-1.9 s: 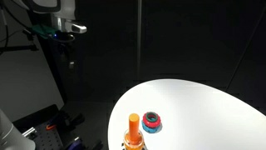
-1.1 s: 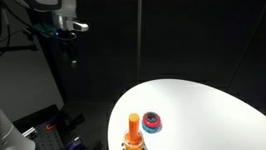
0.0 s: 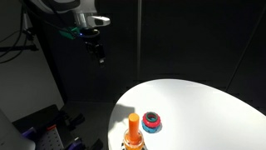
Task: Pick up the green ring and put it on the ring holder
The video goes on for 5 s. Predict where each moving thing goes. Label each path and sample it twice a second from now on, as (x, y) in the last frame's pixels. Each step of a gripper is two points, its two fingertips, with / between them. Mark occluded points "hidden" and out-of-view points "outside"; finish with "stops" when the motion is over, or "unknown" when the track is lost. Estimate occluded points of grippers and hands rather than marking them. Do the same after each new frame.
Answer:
gripper: (101, 67)/(94, 62) (117, 77)/(110, 70) (125, 85)/(117, 77) (125, 84)/(118, 77) (135, 86)/(128, 77) (146, 95)/(140, 85) (155, 107)/(148, 96) (154, 116)/(149, 104) (155, 120)/(150, 107) (155, 124)/(150, 111) (156, 125)/(151, 112)

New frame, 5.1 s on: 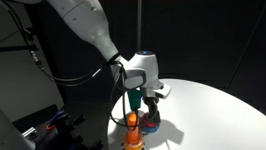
green ring: (152, 117) (152, 117) (152, 117) (152, 117) (153, 117) (153, 113) (152, 106) (148, 103) (142, 101) (136, 105) (133, 112)
gripper: (156, 125)/(151, 112) (156, 125)/(151, 112) (157, 125)/(152, 113) (158, 123)/(154, 114) (158, 123)/(154, 114) (160, 118)/(156, 110) (159, 110)/(155, 102) (154, 104)/(149, 96) (148, 102)/(143, 93) (143, 110)/(140, 100) (139, 120)/(136, 109)

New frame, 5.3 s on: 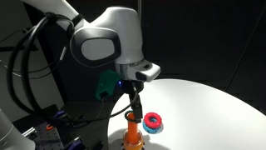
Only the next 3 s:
green ring: (132, 116) (134, 119) (133, 133) (133, 135) stops
gripper: (138, 123)/(135, 111) (141, 126)/(138, 113) (139, 129)/(135, 111) (134, 124)/(129, 107) (125, 107)/(120, 94) (121, 94)/(115, 84) (120, 90)/(113, 81)

